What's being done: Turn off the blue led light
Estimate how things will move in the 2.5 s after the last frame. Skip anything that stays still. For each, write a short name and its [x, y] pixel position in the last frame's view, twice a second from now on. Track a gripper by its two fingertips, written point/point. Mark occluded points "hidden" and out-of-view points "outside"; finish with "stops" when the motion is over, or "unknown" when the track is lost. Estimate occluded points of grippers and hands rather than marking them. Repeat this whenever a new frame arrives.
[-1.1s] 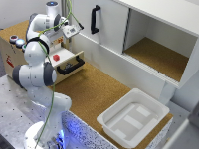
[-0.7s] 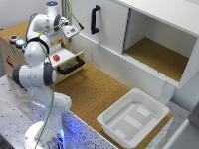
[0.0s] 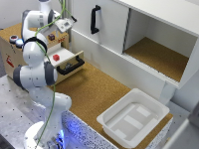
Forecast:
gripper: [57, 33]/[49, 39] [38, 29]/[29, 36] [25, 26]/[16, 32] [25, 26]/[15, 31] [21, 27]/[17, 30] [19, 30]/[18, 30]

